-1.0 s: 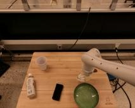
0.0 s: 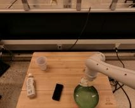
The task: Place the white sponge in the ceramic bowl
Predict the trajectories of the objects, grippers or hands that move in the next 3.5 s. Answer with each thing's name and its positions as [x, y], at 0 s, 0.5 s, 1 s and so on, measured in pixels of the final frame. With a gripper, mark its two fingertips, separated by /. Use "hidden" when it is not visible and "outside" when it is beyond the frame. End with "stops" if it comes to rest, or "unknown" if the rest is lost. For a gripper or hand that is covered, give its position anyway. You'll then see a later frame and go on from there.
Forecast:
white sponge: [86, 82] [87, 84] [88, 85] [88, 85] [88, 85] [88, 85] [89, 87] [89, 90]
robot's right gripper: [88, 84]/[87, 83] [88, 85]/[88, 84] [90, 88]/[87, 83] [91, 90]/[87, 83] [92, 92]/[87, 82] [93, 93]/[87, 82] [93, 94]/[87, 83] [95, 96]/[87, 81]

